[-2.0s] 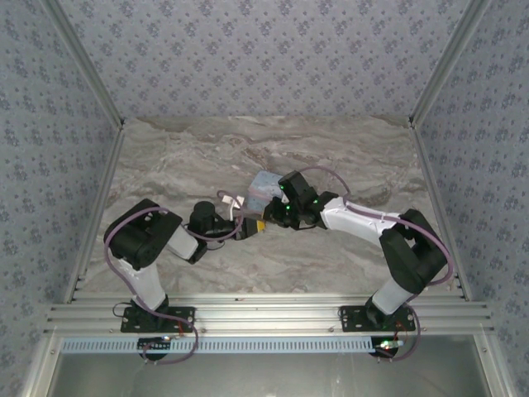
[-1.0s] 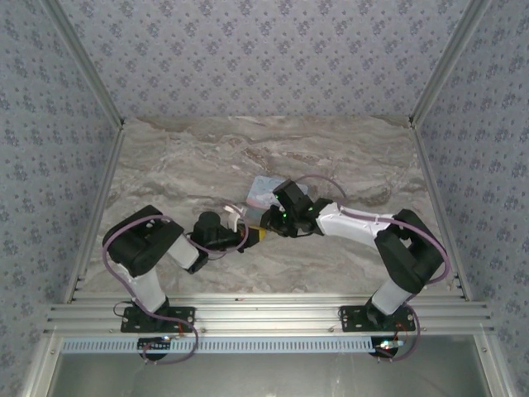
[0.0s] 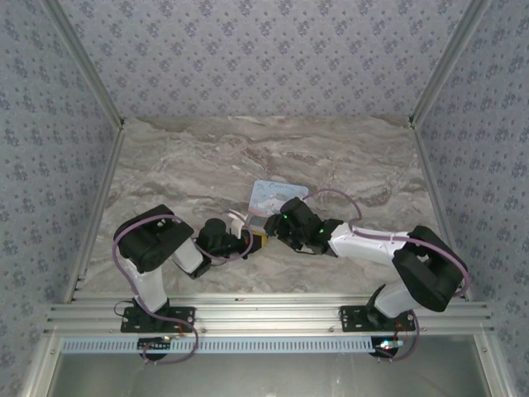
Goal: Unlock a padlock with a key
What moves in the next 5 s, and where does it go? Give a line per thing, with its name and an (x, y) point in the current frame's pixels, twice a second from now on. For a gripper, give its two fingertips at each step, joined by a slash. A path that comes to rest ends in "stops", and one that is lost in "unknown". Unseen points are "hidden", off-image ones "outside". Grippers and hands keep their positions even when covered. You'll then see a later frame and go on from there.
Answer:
robot's right gripper: (267, 226)/(279, 234) (264, 225)/(274, 232) (267, 226)/(270, 229) (265, 224)/(267, 227) (266, 225)/(268, 227) (268, 226)/(270, 228) (268, 226)/(270, 228) (269, 226)/(271, 228) (271, 228)/(273, 230) (271, 228)/(273, 229) (267, 223)/(278, 233)

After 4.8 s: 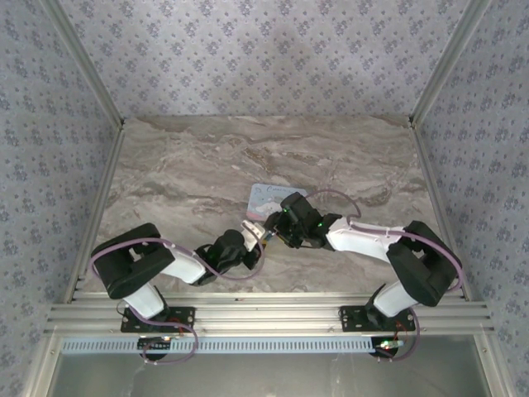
small blue padlock: (269, 235) (269, 236) (271, 236) (272, 236) (272, 236) (273, 235) (274, 234) (276, 234) (281, 231) (286, 228) (290, 226)
small metal key: (265, 240) (265, 240) hidden hidden hidden hidden hidden hidden hidden (283, 234) (285, 233)
robot's left gripper: (266, 242)/(266, 242) (266, 241)/(267, 242) (266, 242)/(267, 242) (268, 241)/(268, 241) (266, 240)/(266, 240) (267, 240)/(267, 240) (272, 239)/(272, 239) (270, 237)/(274, 241) (262, 240)/(267, 243) (256, 240)/(261, 244) (250, 240)/(255, 244)
robot's right gripper: (267, 225)/(277, 234) (269, 224)/(280, 233) (267, 230)/(279, 238) (270, 233)/(277, 238) (269, 232)/(276, 238) (267, 231)/(276, 237) (270, 233)/(271, 234) (276, 233)/(278, 234) (285, 228)/(286, 229) (287, 227)/(288, 228) (290, 222)/(291, 224)

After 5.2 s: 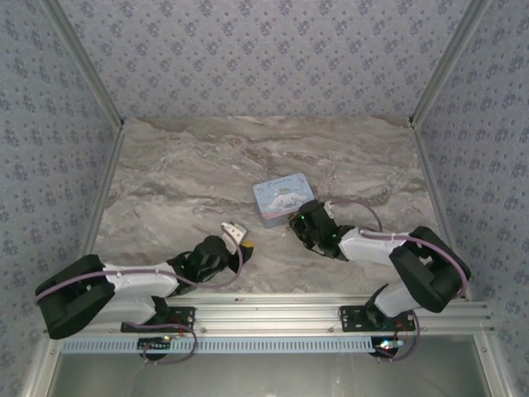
small blue padlock: (291, 226) hidden hidden (218, 216) (215, 220) stops
small metal key: (286, 232) hidden hidden (218, 222) (221, 227) stops
robot's left gripper: (248, 240)/(253, 244) (226, 228)/(241, 236) (189, 220)/(218, 223) (176, 230)/(205, 228) (176, 234)/(205, 232) (162, 214)/(193, 211) (158, 202)/(188, 201) (138, 207)/(167, 201) (152, 194)/(180, 192) (152, 188)/(179, 186) (152, 188)/(179, 186)
robot's right gripper: (293, 222)/(293, 223) (302, 213)/(303, 214) (258, 190)/(260, 191) (213, 212)/(216, 213) (212, 205)/(226, 205) (262, 178)/(292, 174) (347, 191)/(380, 193) (370, 201)/(401, 207) (363, 193)/(392, 198) (358, 187)/(386, 189) (357, 187)/(386, 189)

